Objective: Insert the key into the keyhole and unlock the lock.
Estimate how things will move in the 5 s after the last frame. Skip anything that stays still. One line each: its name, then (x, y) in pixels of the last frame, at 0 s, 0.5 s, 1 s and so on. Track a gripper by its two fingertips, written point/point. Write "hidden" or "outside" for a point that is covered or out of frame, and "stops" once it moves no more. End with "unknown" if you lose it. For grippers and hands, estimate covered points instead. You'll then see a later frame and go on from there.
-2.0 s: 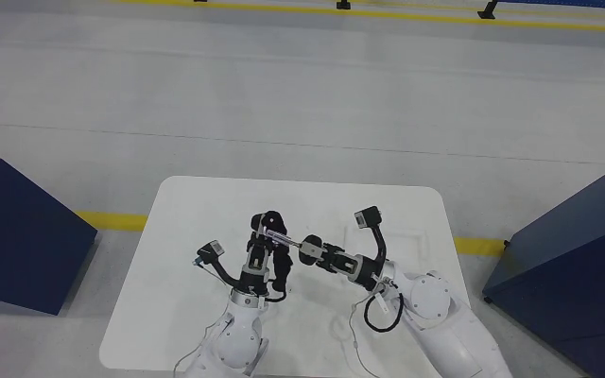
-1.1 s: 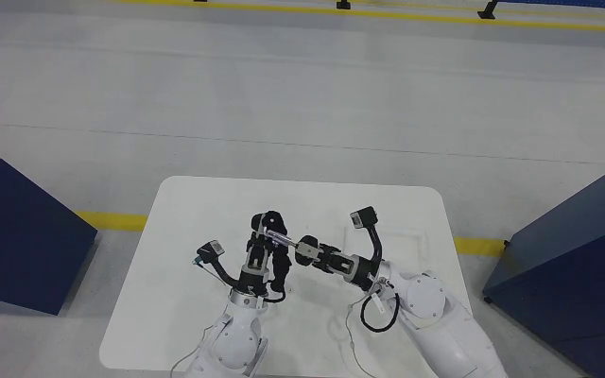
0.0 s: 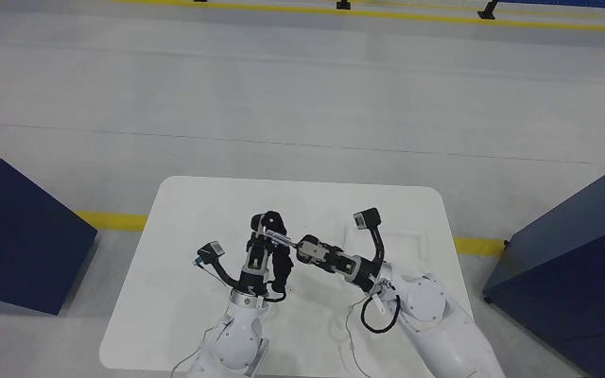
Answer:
robot's right gripper: (303, 245)/(298, 245) (307, 248)/(305, 248) (307, 250)/(306, 249) (307, 250)/(307, 250) (304, 249)/(304, 249) (302, 248)/(302, 248) (297, 250)/(297, 250) (304, 251)/(300, 251) (310, 253)/(310, 253) stops

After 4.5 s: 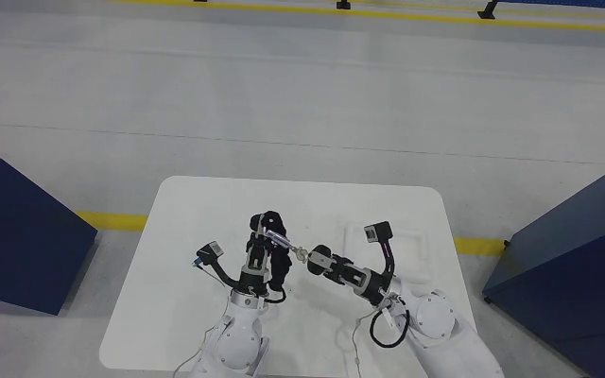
robot's right gripper: (308, 254)/(308, 254) (306, 252)/(306, 252) (304, 262)/(304, 262) (300, 259)/(300, 259) (302, 256)/(302, 256) (314, 262)/(309, 261) (305, 254)/(303, 252) (294, 250)/(294, 249) (293, 246)/(293, 246) (298, 244)/(297, 245) (302, 241)/(302, 242)

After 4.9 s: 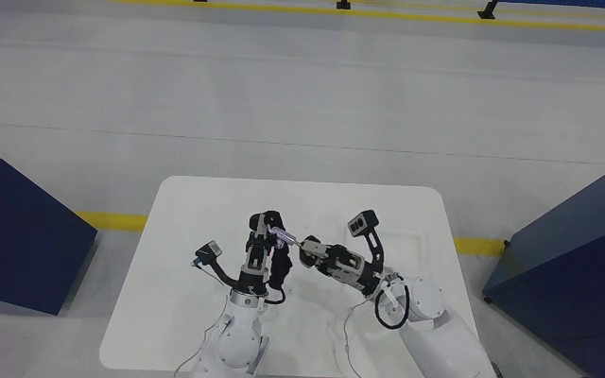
metal key: (299, 244) (297, 243) (296, 244) (297, 246) (298, 247) (297, 250) (296, 254) (295, 258) stops
robot's right gripper: (301, 243)/(301, 243) (299, 241)/(299, 241) (298, 241)/(298, 241) (298, 246)/(298, 245) (301, 244)/(301, 244) (299, 249)/(300, 249) (298, 252)/(298, 252) (296, 252)/(296, 252) (303, 246)/(303, 245) (312, 244)/(313, 240) (315, 260)/(312, 249)

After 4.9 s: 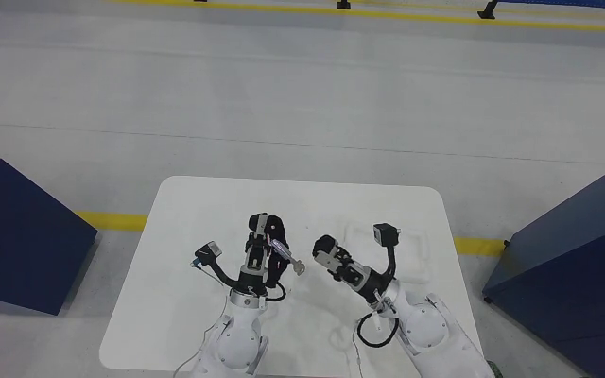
metal key: (293, 262) (293, 262) (292, 261) (293, 261) (294, 260) (299, 256) (303, 256) (306, 255) (309, 251) stops
robot's right gripper: (318, 256)/(316, 243) (301, 259)/(301, 251) (291, 259)/(291, 252) (300, 266)/(298, 258) (293, 265)/(293, 264) (301, 258)/(301, 258) (306, 257)/(306, 257) (309, 255)/(309, 255) (311, 250)/(311, 251) stops

